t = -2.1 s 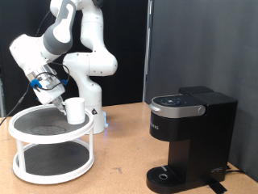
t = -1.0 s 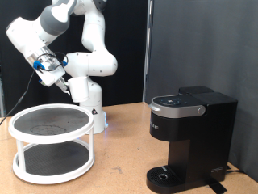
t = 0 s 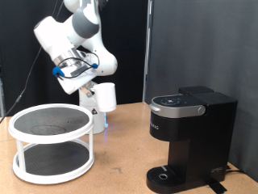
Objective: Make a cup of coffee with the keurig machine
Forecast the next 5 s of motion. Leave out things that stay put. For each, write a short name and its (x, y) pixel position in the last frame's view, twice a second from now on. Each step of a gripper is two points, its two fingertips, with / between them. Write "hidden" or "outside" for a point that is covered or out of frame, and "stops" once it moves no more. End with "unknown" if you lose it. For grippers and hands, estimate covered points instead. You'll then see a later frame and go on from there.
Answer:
white mug: (104, 97) (116, 103) (119, 118) (125, 138) (139, 147) (150, 152) (155, 156) (157, 160) (158, 160) (159, 163) (159, 165)
gripper: (92, 96)/(92, 96) (103, 101)/(103, 101) (106, 112)/(106, 113) (112, 132)/(112, 132) (126, 142)/(125, 142) (138, 146)/(138, 146) (142, 151)/(142, 151) (144, 154)/(144, 154) stops

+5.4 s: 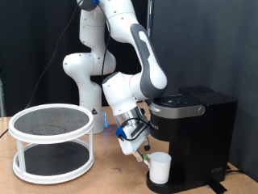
white mug: (159, 167) (159, 167) (159, 167) (159, 167) (160, 168) (161, 168) (162, 169) (163, 169) stops
gripper: (146, 151)/(142, 158) (141, 147)/(138, 157) (135, 142)/(131, 151) (137, 143)/(133, 153) (146, 144)/(143, 154) (151, 144)/(149, 155) (148, 145)/(147, 155) (144, 145)/(141, 155) (145, 145)/(142, 154) (149, 144)/(146, 153) (155, 143)/(153, 153)

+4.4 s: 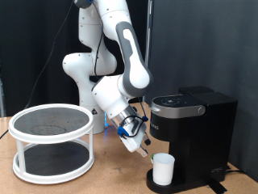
gripper: (148, 145)/(146, 153) (153, 143)/(152, 153) (158, 144)/(157, 154) (157, 143)/(157, 153) (153, 140)/(153, 150) (147, 137)/(146, 146) (148, 131)/(148, 141) (152, 117)/(154, 124) (158, 100)/(160, 106) (161, 83)/(164, 87) (160, 65)/(163, 67)

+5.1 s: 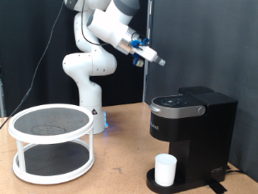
gripper: (159, 62)/(163, 64) (159, 50)/(161, 52) (164, 42)/(168, 36) (162, 42)/(176, 33) (156, 44)/(172, 40) (153, 46)/(170, 45) (157, 49)/(173, 49) (160, 56)/(176, 56) (160, 62)/(176, 63) (164, 71)/(174, 73) (168, 84)/(169, 84)

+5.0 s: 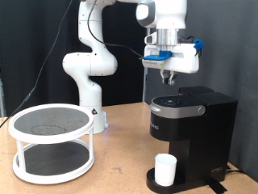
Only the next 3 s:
gripper: (168, 84)/(169, 84) (167, 94)/(167, 94) (167, 101)/(167, 101) (166, 99)/(166, 99) (166, 101)/(166, 101) (165, 100)/(165, 100) (169, 101)/(169, 101)

